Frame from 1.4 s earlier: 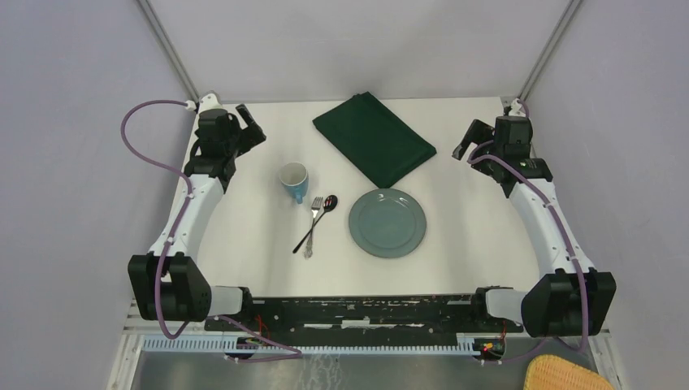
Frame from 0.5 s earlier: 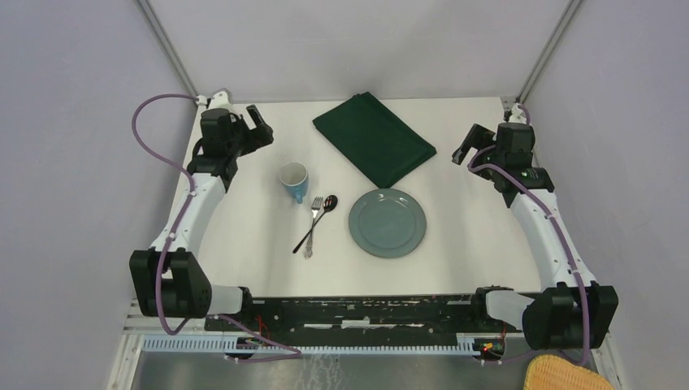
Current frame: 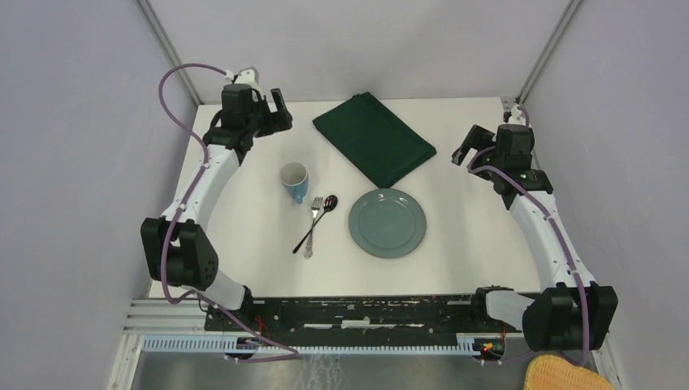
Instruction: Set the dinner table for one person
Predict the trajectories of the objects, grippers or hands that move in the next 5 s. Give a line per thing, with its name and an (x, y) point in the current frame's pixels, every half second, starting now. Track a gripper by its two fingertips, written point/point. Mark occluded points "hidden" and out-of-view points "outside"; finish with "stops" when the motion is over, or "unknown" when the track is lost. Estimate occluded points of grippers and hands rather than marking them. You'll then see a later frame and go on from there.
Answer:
blue mug: (294, 182) (294, 182) (294, 182) (294, 182) (294, 182) (294, 182) (295, 182) (297, 183) (300, 182) (293, 175) (266, 159)
robot's left gripper: (263, 124)/(291, 118) (260, 116)/(287, 107) (256, 120)/(280, 111) (274, 147)/(298, 144) (264, 164)/(288, 160) (268, 173)/(289, 169) (274, 176)/(288, 174) (281, 180)/(287, 179) (288, 178)/(289, 178) (281, 170)/(282, 170) (249, 158)/(250, 157)
robot's right gripper: (455, 154)/(483, 167) (448, 145)/(473, 159) (458, 141)/(484, 156) (457, 156)/(484, 170) (455, 158)/(484, 172) (453, 160)/(482, 173) stops

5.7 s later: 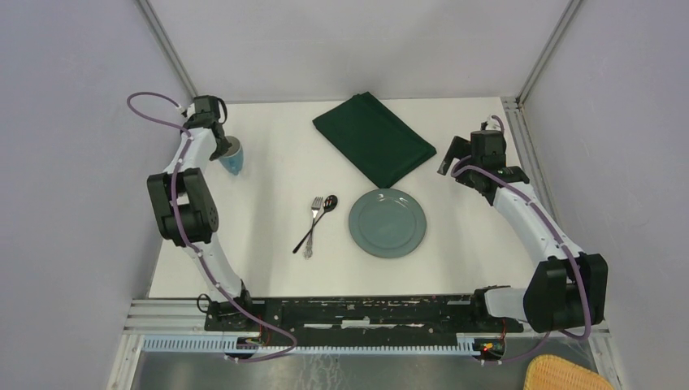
blue mug: (229, 155) (214, 149) (211, 153) (204, 153) stops
robot's left gripper: (217, 156)/(218, 155) (202, 152)/(203, 151) (200, 155)/(200, 154) (192, 157)/(192, 157) (188, 157)/(196, 150) (186, 153)/(194, 146) (183, 145)/(191, 138) (186, 133)/(195, 126) (269, 117)/(269, 116) (308, 182)/(308, 182) (329, 207)/(329, 207)
robot's right gripper: (443, 168)/(471, 179) (441, 168)/(468, 180) (438, 169)/(466, 180) (436, 171)/(463, 182) (435, 172)/(463, 182) (434, 172)/(462, 182) (434, 172)/(461, 182) (433, 173)/(460, 182) (433, 180)/(452, 186) (429, 201)/(440, 203) (433, 210)/(443, 212)

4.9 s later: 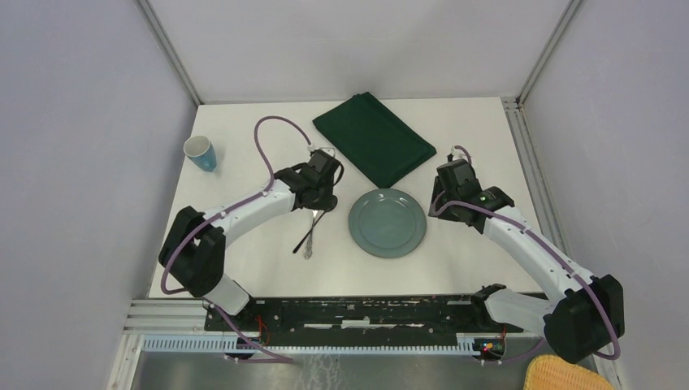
grey-green plate: (388, 223) (388, 223) (388, 223) (403, 224) (421, 225) (438, 227) (446, 229) stops
robot's left gripper: (326, 205)/(326, 205) (341, 223)/(341, 223) (346, 225)/(346, 225) (362, 223)/(362, 223) (381, 223)/(381, 223) (398, 223)/(398, 223) (406, 221)/(406, 221) (397, 213)/(405, 215) (336, 171)/(344, 171) (329, 162)/(337, 161) (327, 164)/(335, 163)
robot's right gripper: (432, 210)/(444, 212) (436, 207)/(440, 207) (438, 205)/(442, 205) (440, 206)/(444, 206) (442, 205)/(447, 206) (454, 200)/(459, 201) (454, 201)/(460, 202) (443, 204)/(454, 206) (432, 218)/(432, 218) (421, 245)/(421, 245) (424, 262)/(424, 262)

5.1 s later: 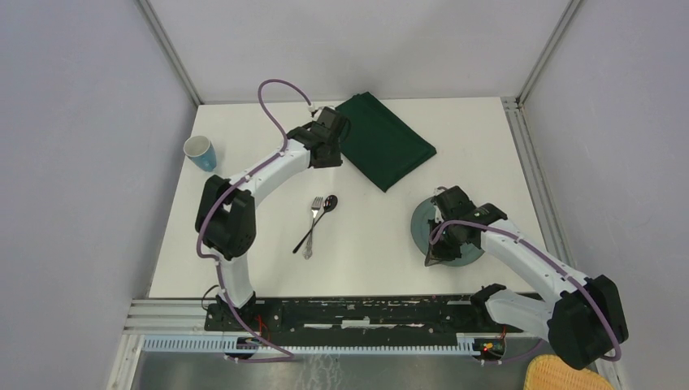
grey-green plate: (450, 231) (450, 231) (450, 230) (451, 226) (452, 223) (454, 217) (460, 206) (465, 195) (471, 183) (475, 176) (476, 175)
robot's right gripper: (425, 263)/(425, 263) (433, 270)/(433, 270) (432, 268)/(432, 268) (433, 266)/(433, 266) (433, 261)/(433, 261) (432, 251)/(432, 251) (441, 238)/(441, 238) (444, 227)/(444, 227) (456, 215)/(456, 215) (466, 210)/(466, 210) (468, 204)/(469, 205)

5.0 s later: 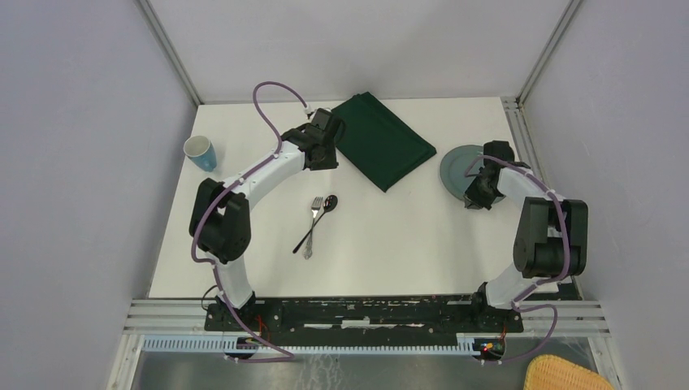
silver fork: (312, 227) (312, 227) (312, 227) (312, 227) (313, 227) (316, 228) (322, 232) (331, 236) stops
black spoon: (318, 221) (318, 221) (318, 221) (318, 221) (318, 221) (319, 222) (324, 226) (331, 232) stops
robot's left gripper: (324, 166)/(331, 165) (322, 166)/(323, 166) (309, 190)/(310, 190) (305, 205)/(305, 205) (309, 206)/(309, 206) (315, 201)/(315, 201) (327, 206)/(327, 206) (344, 216)/(344, 216) (342, 217)/(342, 217) (330, 211)/(330, 211) (334, 216)/(334, 216)
robot's right gripper: (468, 206)/(468, 206) (463, 194)/(469, 198) (426, 192)/(440, 198) (417, 192)/(430, 197) (419, 193)/(432, 197) (420, 194)/(434, 197) stops

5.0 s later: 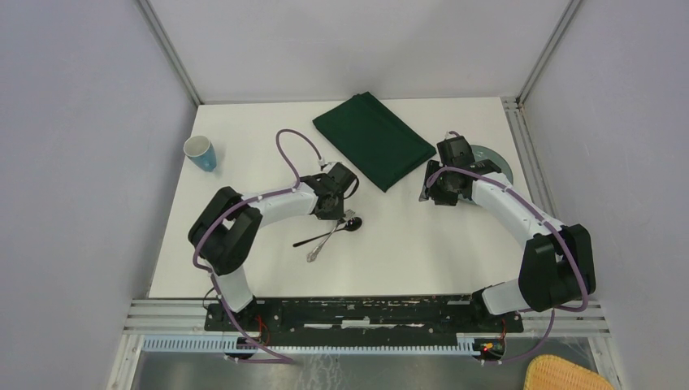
silver fork: (331, 236) (339, 239) (348, 246) (348, 246) (348, 246) (348, 246) (349, 246) (352, 248) (355, 254) (359, 261) (360, 262)
black spoon: (331, 232) (333, 235) (334, 238) (334, 238) (334, 238) (334, 238) (335, 239) (336, 241) (339, 247) (341, 253) (341, 254)
robot's left gripper: (335, 217)/(335, 217) (343, 229)/(343, 229) (350, 240)/(350, 240) (350, 244)/(350, 244) (339, 215)/(339, 215) (345, 221)/(345, 221) (352, 225)/(352, 225) (360, 233)/(360, 233) (365, 249)/(365, 249) (367, 256)/(367, 256) (360, 215)/(361, 215)

